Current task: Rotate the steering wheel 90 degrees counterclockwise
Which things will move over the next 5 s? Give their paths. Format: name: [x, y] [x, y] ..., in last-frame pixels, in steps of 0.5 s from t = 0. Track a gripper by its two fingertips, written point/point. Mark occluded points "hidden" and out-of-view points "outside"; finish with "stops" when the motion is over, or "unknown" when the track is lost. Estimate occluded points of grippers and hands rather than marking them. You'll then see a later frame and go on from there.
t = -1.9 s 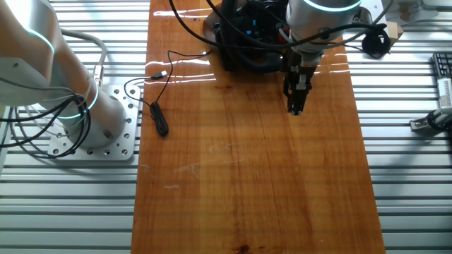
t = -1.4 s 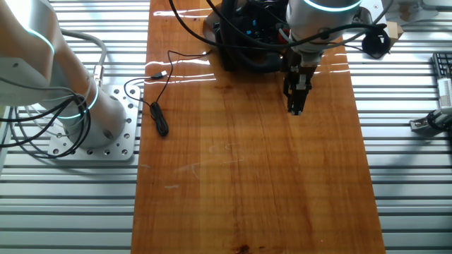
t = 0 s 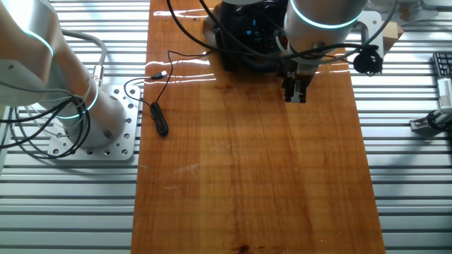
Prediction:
gripper: [288, 94]/[288, 96] [288, 95]/[288, 95] [289, 96]/[289, 96] [302, 99]/[302, 99] [302, 90]/[302, 90] [304, 77]/[304, 77] [307, 64]/[307, 64] [306, 53]/[306, 53] [306, 53]/[306, 53] [304, 51]/[304, 51] [306, 48]/[306, 48]

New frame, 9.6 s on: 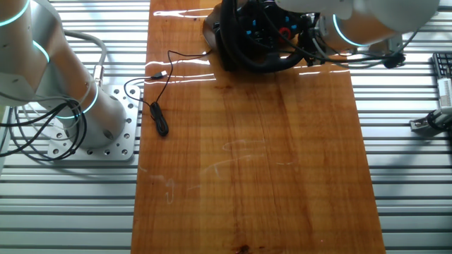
gripper: [299, 49]/[299, 49] [298, 48]/[298, 48] [299, 43]/[299, 43] [300, 39]/[300, 39] [302, 35]/[302, 35] [302, 33]/[302, 33] [303, 31]/[303, 31] [303, 29]/[303, 29] [304, 25]/[304, 25] [305, 20]/[305, 20] [305, 18]/[305, 18]

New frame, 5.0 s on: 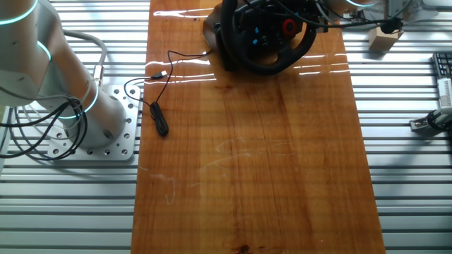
gripper: [305, 18]/[305, 18] [305, 13]/[305, 13] [305, 10]/[305, 10] [305, 6]/[305, 6] [304, 4]/[304, 4] [302, 2]/[302, 2] outside outside outside outside outside

